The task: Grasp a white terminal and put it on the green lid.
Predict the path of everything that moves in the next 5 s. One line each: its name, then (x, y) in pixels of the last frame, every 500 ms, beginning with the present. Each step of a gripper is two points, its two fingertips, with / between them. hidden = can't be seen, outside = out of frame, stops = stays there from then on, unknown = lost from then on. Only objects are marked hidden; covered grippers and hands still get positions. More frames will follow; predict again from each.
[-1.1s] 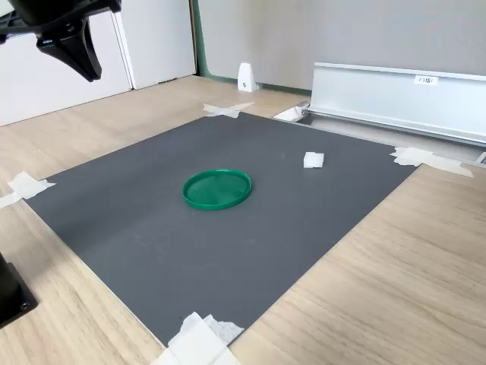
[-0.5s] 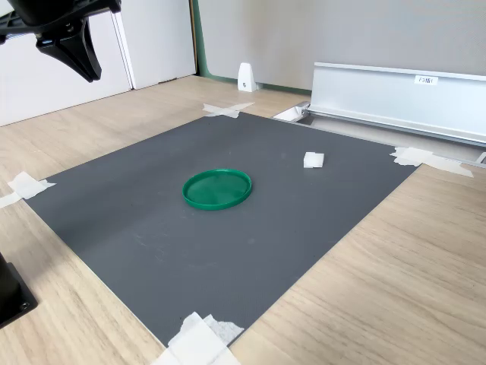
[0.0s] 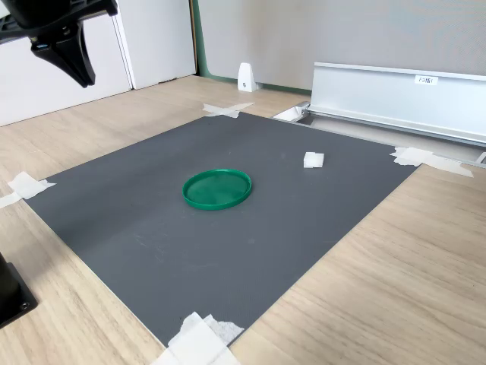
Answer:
white terminal block: (314, 160) (314, 160) (314, 160) (314, 160) (314, 160) (314, 160) (314, 160) (314, 160) (314, 160) (314, 160) (290, 71)
gripper: (90, 77)/(91, 77) (61, 74)/(101, 66) (118, 41)/(165, 34) (195, 40)/(248, 30) (288, 49)/(347, 39) (305, 91)/(356, 90) (293, 124)/(340, 125) (296, 149)/(341, 151) (293, 157)/(338, 160) (304, 161)/(325, 162) (279, 74)/(301, 70)

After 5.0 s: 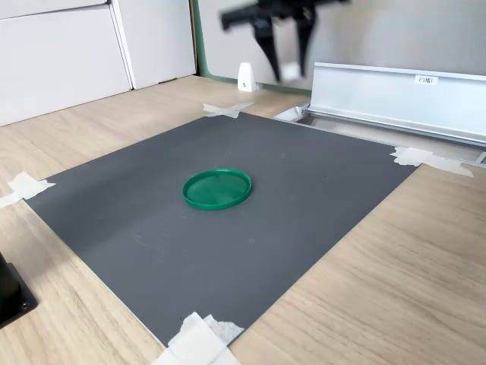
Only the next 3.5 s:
white terminal block: (290, 71) (198, 90) (205, 122) (212, 154) (219, 186) stops
gripper: (279, 74)/(301, 70) (191, 90)/(215, 87) (210, 155)/(234, 152) (206, 190)/(229, 188) (202, 189)/(243, 185) (238, 69)/(276, 58) outside outside

